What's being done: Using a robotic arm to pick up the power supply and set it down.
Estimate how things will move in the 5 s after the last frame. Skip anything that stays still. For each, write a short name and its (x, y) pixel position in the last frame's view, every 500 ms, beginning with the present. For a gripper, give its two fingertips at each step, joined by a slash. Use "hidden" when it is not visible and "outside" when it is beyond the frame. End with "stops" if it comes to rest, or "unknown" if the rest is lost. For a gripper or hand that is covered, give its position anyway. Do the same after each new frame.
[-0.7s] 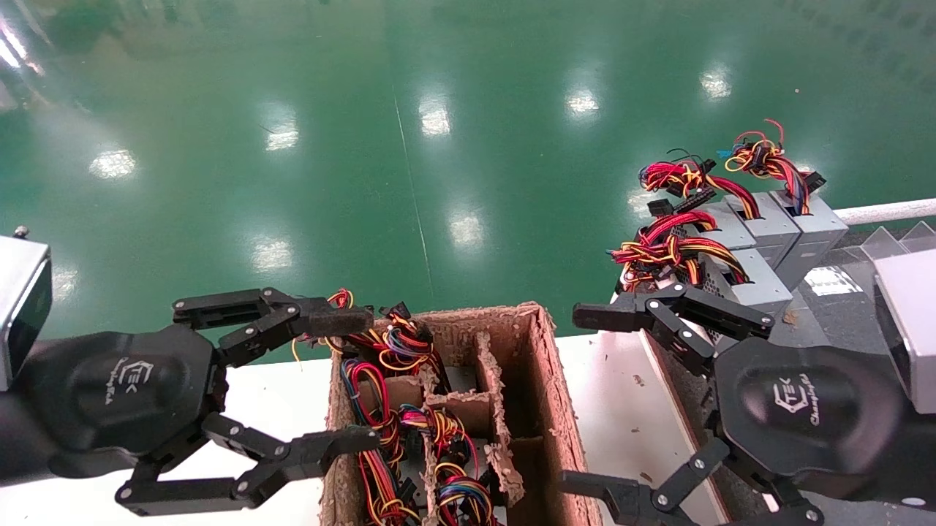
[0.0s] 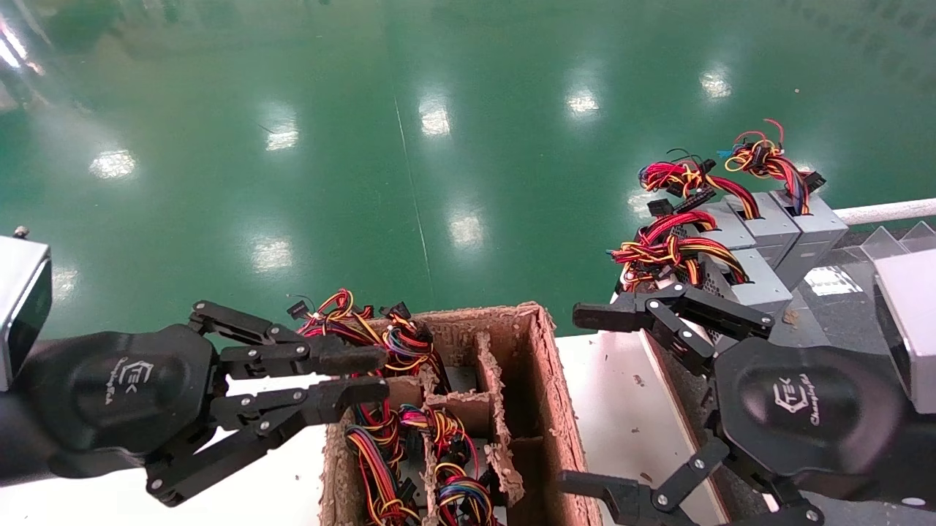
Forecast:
gray power supply with colored cables: (467, 513) (467, 513) (467, 513) (467, 513) (467, 513) (467, 513) (467, 513) (474, 500) (575, 336) (769, 202) (841, 270)
robot's left gripper: (385, 397)/(385, 356) (387, 381)/(387, 370) (387, 390)/(386, 362) (379, 422)/(379, 335) (361, 456)/(364, 313) (354, 467)/(358, 307) stops
robot's right gripper: (564, 479)/(572, 346) (564, 477)/(573, 346) (543, 491)/(556, 383) outside/(512, 457) outside/(479, 482) outside/(474, 493) (460, 519)/(464, 502) (470, 454)/(472, 447) (599, 253)/(602, 246) (848, 81)/(854, 73) outside

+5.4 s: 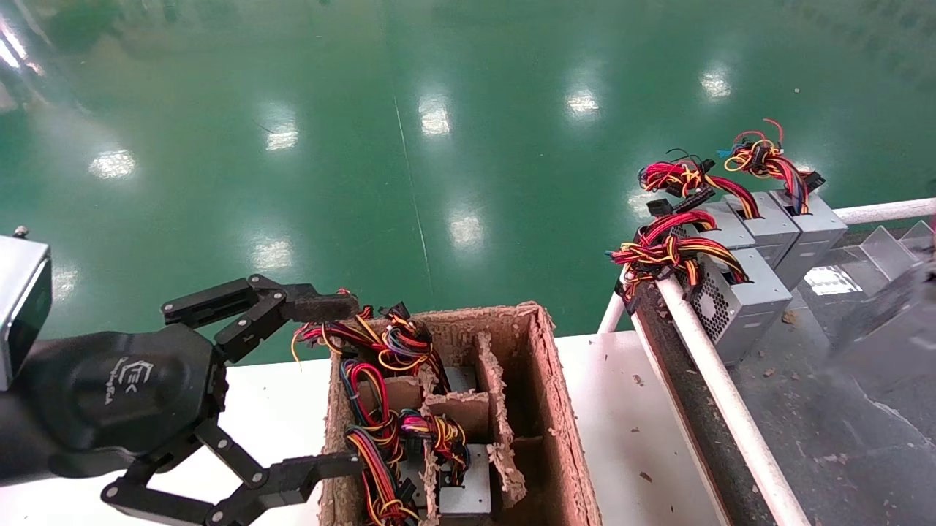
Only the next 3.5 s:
gray power supply with colored cables: (898, 324) (815, 283) (782, 281) stops
robot's right gripper: outside (848, 201)/(853, 197) (790, 196)/(794, 191) (791, 201)/(797, 195) (797, 211)/(813, 192) (823, 176)/(865, 137) (795, 167)/(846, 113) (718, 217)/(757, 155)

